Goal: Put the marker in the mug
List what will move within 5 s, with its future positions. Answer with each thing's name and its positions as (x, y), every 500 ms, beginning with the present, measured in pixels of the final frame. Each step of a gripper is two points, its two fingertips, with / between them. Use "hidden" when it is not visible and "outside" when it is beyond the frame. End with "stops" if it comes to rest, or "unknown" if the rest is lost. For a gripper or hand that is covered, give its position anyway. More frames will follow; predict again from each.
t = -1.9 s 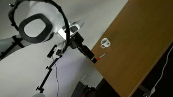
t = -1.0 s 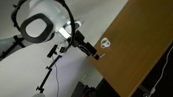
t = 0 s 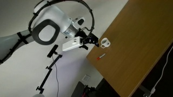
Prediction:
gripper: (98, 46)/(88, 49) (96, 44)/(86, 49) (94, 47)/(85, 53) (94, 48)/(86, 54) (95, 48)/(87, 54) (93, 47)/(87, 54) (92, 49)/(88, 56) (93, 49)/(90, 57) (93, 51)/(91, 58) (94, 54)/(93, 60) (96, 54)/(95, 61)

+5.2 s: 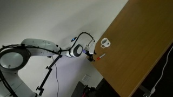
marker with red cap: (101, 57) (101, 57) (101, 57) (101, 57) (101, 57) (101, 56) (102, 55) (102, 54) (99, 51) (96, 50) (93, 48)
gripper: (96, 54)/(95, 61) (98, 54)/(97, 61) (99, 54)/(99, 60) (100, 52)/(100, 58) (101, 53)/(101, 58) (102, 55)/(102, 57) (103, 54)/(103, 56) (104, 53)/(104, 54) (101, 50)/(100, 52) (97, 48)/(97, 50) (93, 47)/(93, 49)

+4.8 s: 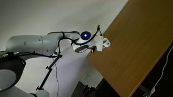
marker with red cap: (94, 49) (92, 47) (93, 47) (95, 46) (96, 44) (97, 43) (98, 43) (99, 42) (99, 41) (101, 42) (102, 42)
gripper: (95, 48)/(95, 50) (92, 45)/(92, 47) (92, 45)/(92, 47) (96, 44)/(96, 46) (96, 42)/(96, 44) (95, 40)/(95, 41) (98, 41)/(97, 43) (98, 41)/(98, 43) (98, 39)/(98, 41) (99, 40)/(99, 41) (101, 39)/(100, 42)

